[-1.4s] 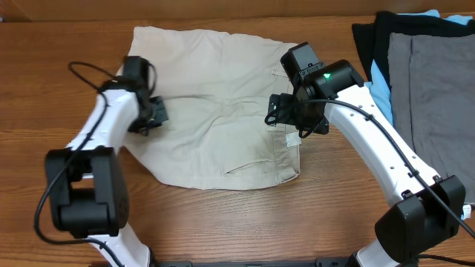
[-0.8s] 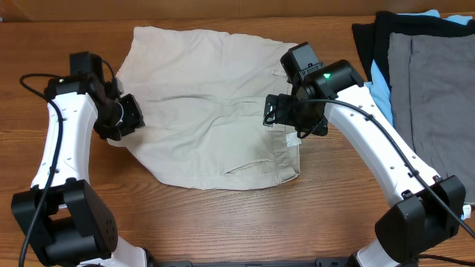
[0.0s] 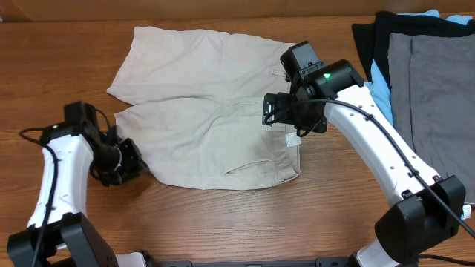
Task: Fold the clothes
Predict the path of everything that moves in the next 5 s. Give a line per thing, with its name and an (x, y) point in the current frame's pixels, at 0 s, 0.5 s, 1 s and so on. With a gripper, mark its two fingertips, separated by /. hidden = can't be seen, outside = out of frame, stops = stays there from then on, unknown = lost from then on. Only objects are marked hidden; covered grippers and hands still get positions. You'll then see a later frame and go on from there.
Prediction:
beige shorts: (212, 108) (212, 108) (212, 108) (212, 108) (212, 108) (212, 108) (203, 113) stops
robot's left gripper: (142, 174)/(149, 168) (156, 188)/(164, 183) (146, 191)/(170, 177) (137, 181)/(168, 165) (139, 171)/(169, 156) (155, 157)/(182, 147) (153, 164)/(156, 163) (140, 131)/(153, 125) (150, 132)/(163, 126) (115, 132)/(144, 119) (104, 153)/(132, 138)

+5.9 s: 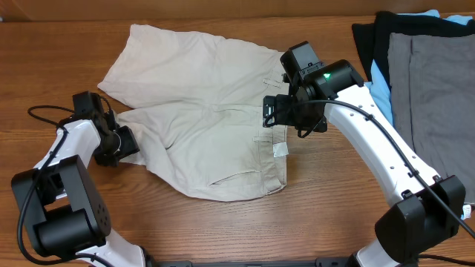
beige shorts: (203, 113) (203, 113) (203, 113) (203, 113) (203, 113) (203, 114) (203, 115) (208, 119) (215, 124) (217, 127) (212, 118)
robot's left gripper: (121, 157)/(135, 150) (130, 171)/(130, 171) (114, 145)/(114, 145) (116, 139)/(116, 139) (108, 138)/(108, 138) (116, 149)/(116, 148) (115, 150)/(116, 150) (113, 152)/(113, 152) (101, 149)/(101, 149) (96, 136)/(96, 136) (112, 77)/(112, 77)
robot's right gripper: (266, 122)/(302, 125) (266, 128)/(303, 131) (253, 146)/(288, 152) (244, 184)/(280, 190) (242, 203)/(276, 207) (272, 188)/(297, 196) (271, 183)/(289, 188) (291, 186)/(291, 186) (320, 174)/(320, 174) (326, 160)/(326, 160) (327, 113)/(327, 113)

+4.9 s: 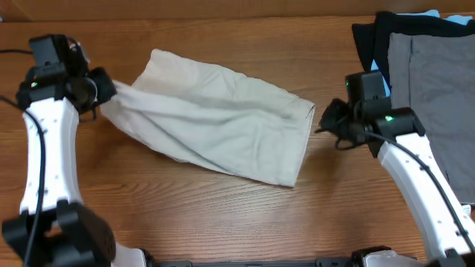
beige shorts: (212, 119) (213, 116) (213, 116) (212, 116) (212, 116) (211, 116) (210, 109) stops
robot's left gripper: (106, 89)/(106, 89) (157, 73)/(158, 73) (151, 82)/(151, 82) (138, 89)/(138, 89) (133, 91)/(133, 91) (116, 73)/(117, 73) (123, 49)/(123, 49) (135, 58)/(138, 57) (129, 66)/(161, 58) (120, 69)/(156, 63) (120, 70)/(157, 64)
robot's right gripper: (329, 121)/(329, 121) (307, 104)/(317, 108) (284, 121)/(298, 125) (272, 123)/(289, 126) (282, 126)/(282, 126) (315, 134)/(315, 134) (319, 107)/(319, 107) (314, 103)/(314, 103) (300, 101)/(328, 113) (297, 117)/(328, 132) (286, 132)/(316, 145)

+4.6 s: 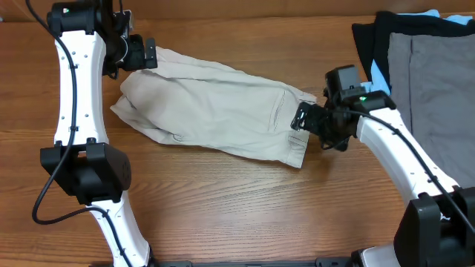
beige shorts: (211, 107) (211, 107) (211, 107) (211, 107) (211, 107) (211, 107) (240, 111) (265, 115) (273, 113) (270, 109) (254, 106)
robot's left gripper: (120, 70)/(157, 64) (120, 70)/(157, 64) (120, 70)/(157, 64) (119, 70)/(156, 65) (119, 70)/(156, 65) (118, 70)/(155, 65) (151, 66)/(159, 65) (187, 89)/(187, 89) (198, 92)/(198, 92) (199, 99)/(199, 99) (200, 99)/(200, 99)
robot's right gripper: (293, 125)/(324, 139) (286, 133)/(315, 145) (289, 131)/(317, 144) (288, 131)/(311, 141) (295, 131)/(313, 138) (298, 134)/(299, 134) (336, 132)/(337, 132) (359, 131)/(360, 131) (362, 127)/(363, 128) (359, 106)/(359, 107) (285, 84)/(286, 84)

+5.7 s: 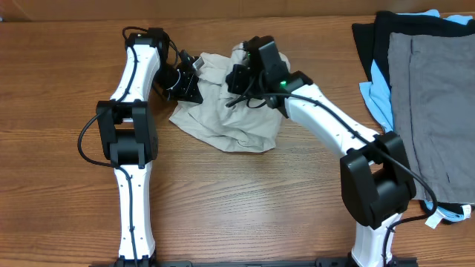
beige shorts: (232, 102) (230, 101) (229, 101) (229, 101) (229, 101) (229, 101) (229, 101) (189, 70) (105, 61) (78, 56) (77, 56)
robot's left gripper: (202, 100)/(202, 100) (203, 100)/(203, 100) (168, 82)/(168, 82) (153, 69)/(176, 69) (172, 75)/(197, 82) (181, 85)/(204, 93) (200, 97)/(200, 97) (169, 80)/(170, 80) (84, 91)/(84, 90) (73, 85)/(72, 84) (76, 87)/(77, 87)
robot's right gripper: (228, 79)/(229, 80) (204, 81)/(213, 83) (197, 82)/(213, 85) (252, 83)/(280, 95) (332, 73)/(360, 92) stops

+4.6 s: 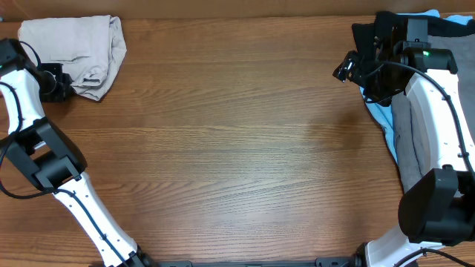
robot's left gripper: (73, 85)/(73, 84) (76, 87)/(77, 87) (72, 108)/(82, 78) (15, 88)/(25, 48) (0, 70)/(15, 26) stops
robot's right gripper: (334, 74)/(363, 92) (334, 74)/(363, 91) (334, 73)/(363, 91) (339, 69)/(369, 85) (372, 82)/(412, 94) (371, 86)/(412, 99) (350, 105)/(392, 102) (340, 140)/(377, 136) (337, 149)/(373, 147) (341, 150)/(377, 149) (341, 150)/(376, 149)

